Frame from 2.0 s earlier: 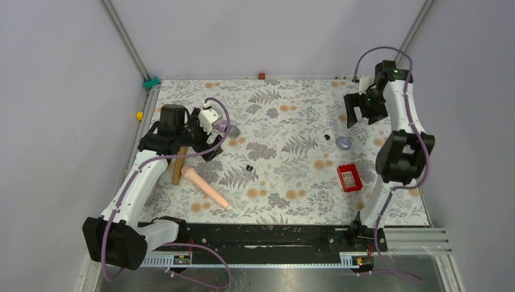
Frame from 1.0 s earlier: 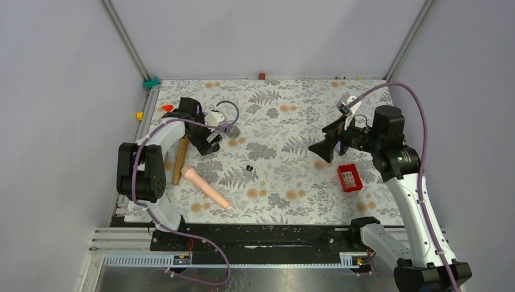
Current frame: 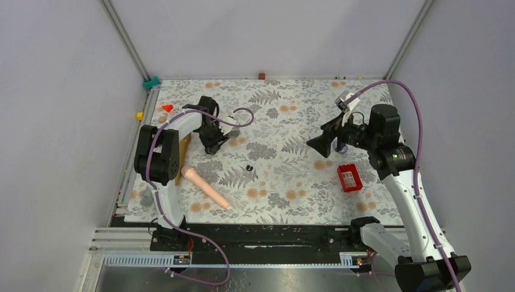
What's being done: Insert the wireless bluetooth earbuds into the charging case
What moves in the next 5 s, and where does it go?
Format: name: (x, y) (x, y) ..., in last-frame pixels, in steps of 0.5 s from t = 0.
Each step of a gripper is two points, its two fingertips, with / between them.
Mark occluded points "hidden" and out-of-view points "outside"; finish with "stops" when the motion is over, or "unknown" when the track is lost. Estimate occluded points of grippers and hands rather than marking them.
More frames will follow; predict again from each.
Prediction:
black charging case: (212, 148) hidden hidden hidden hidden hidden (269, 150) (272, 156) (274, 159) stops
robot's left gripper: (212, 146)/(215, 152) (240, 118)/(245, 125) (265, 130)/(270, 138) (269, 133)/(274, 140) (268, 132)/(273, 140) (256, 120)/(269, 136) (264, 137)/(264, 153) (271, 149)/(269, 162) (275, 159)/(274, 166) stops
robot's right gripper: (307, 142)/(320, 127) (298, 118)/(309, 116) (283, 117)/(290, 118) (272, 130)/(279, 130) (270, 132)/(273, 132) (272, 134)/(275, 133) (272, 145)/(273, 142) (275, 152)/(275, 149) (276, 154)/(276, 151) (277, 159)/(276, 155) (275, 158)/(275, 150)

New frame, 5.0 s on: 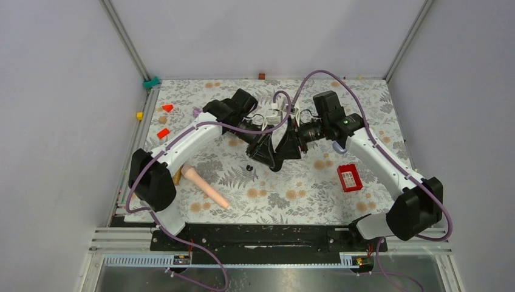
black charging case: (275, 164) (272, 145) (275, 140) (274, 139) (274, 138) (274, 140) (274, 144) (275, 151) stops
robot's left gripper: (276, 162)/(275, 165) (272, 146)/(272, 148) (276, 141)/(276, 143) (275, 140)/(276, 142) (274, 139)/(274, 140) (272, 138)/(274, 144) (271, 142)/(272, 151) (274, 156)/(274, 160) (274, 155)/(274, 160) (275, 149)/(276, 153) (275, 150)/(276, 153)
robot's right gripper: (275, 158)/(275, 151) (278, 141)/(282, 134) (276, 133)/(277, 129) (276, 133)/(276, 129) (275, 137)/(275, 133) (274, 139)/(274, 136) (275, 141)/(276, 138) (274, 152)/(274, 148) (274, 148)/(275, 144) stops

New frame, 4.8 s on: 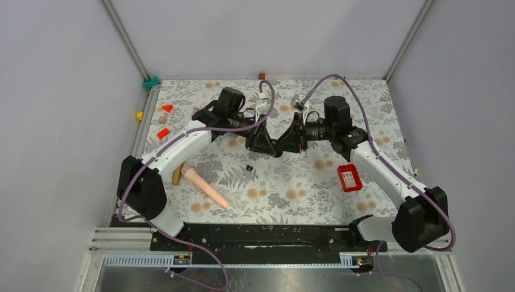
black charging case: (275, 148) (275, 148) (272, 148) (258, 141) (241, 136) (237, 133) (240, 135) stops
robot's left gripper: (276, 150)/(276, 153) (275, 150)/(275, 153) (272, 150)/(272, 154) (258, 145)/(258, 148) (237, 139)/(238, 144) (237, 136)/(238, 141) (239, 138)/(240, 143) stops
robot's right gripper: (274, 148)/(275, 144) (275, 148)/(276, 143) (280, 146)/(282, 138) (279, 143)/(283, 135) (279, 141)/(286, 137) (322, 126)/(328, 125) (331, 134)/(335, 133) (331, 135)/(334, 134) (328, 136)/(333, 135) stops

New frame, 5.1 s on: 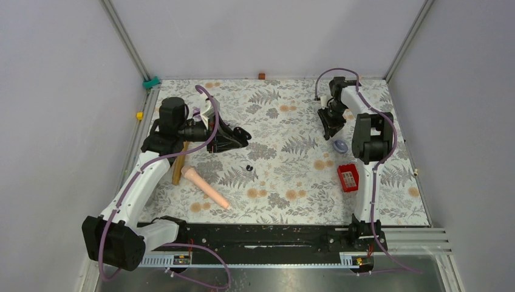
black charging case: (241, 136) (242, 136) (243, 136) (243, 136) (244, 136) (244, 136) (250, 136) (257, 139) (262, 143) (264, 145) (265, 147)
black earbud: (327, 137) (327, 137) (326, 137) (325, 138) (322, 139) (318, 138) (312, 131) (296, 131) (278, 137) (269, 144) (268, 147)
robot's left gripper: (242, 139)/(242, 144) (243, 140)/(243, 144) (243, 140)/(244, 144) (243, 140)/(244, 144) (243, 140)/(244, 144) (244, 140)/(245, 144) (249, 139)/(251, 143) (256, 143)/(257, 147) (261, 146)/(262, 150) (263, 150)/(265, 154) (264, 152)/(265, 156)
robot's right gripper: (327, 138)/(331, 136) (327, 138)/(331, 137) (328, 139)/(331, 138) (326, 140)/(329, 138) (325, 141)/(326, 140) (321, 140)/(322, 139) (317, 135)/(318, 135) (301, 132)/(302, 131) (281, 138)/(282, 138) (272, 145)/(273, 144) (268, 148)/(269, 147)

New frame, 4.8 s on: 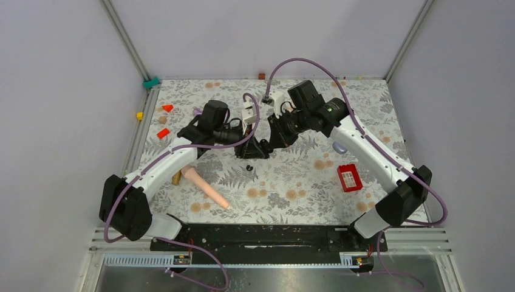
robot's right gripper: (269, 147)/(270, 146) (268, 149)/(268, 148) (267, 150)/(267, 149) (265, 152)/(266, 151) (268, 155)/(271, 148) (264, 154)/(265, 153) (262, 153)/(262, 152) (264, 151)/(265, 150) (262, 154)/(262, 153) (261, 156)/(262, 154) (273, 153)/(276, 143)

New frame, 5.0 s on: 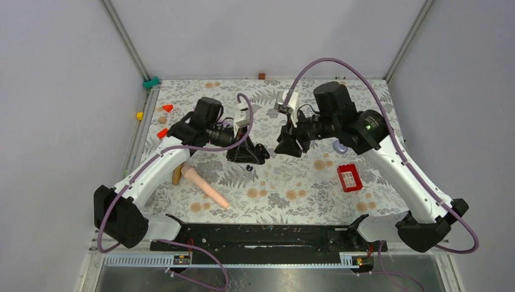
black charging case: (261, 152) (245, 142) (233, 135) stops
robot's left gripper: (259, 156)/(259, 161) (238, 138)/(239, 143) (233, 138)/(234, 144) stops
robot's right gripper: (274, 151)/(277, 141) (264, 157)/(272, 144) (249, 169)/(255, 164) (242, 176)/(248, 170) (243, 176)/(248, 168) (243, 175)/(248, 167) (245, 173)/(249, 165) (246, 170)/(249, 165) (248, 168)/(250, 164) (248, 165)/(249, 164) (250, 160)/(250, 159)

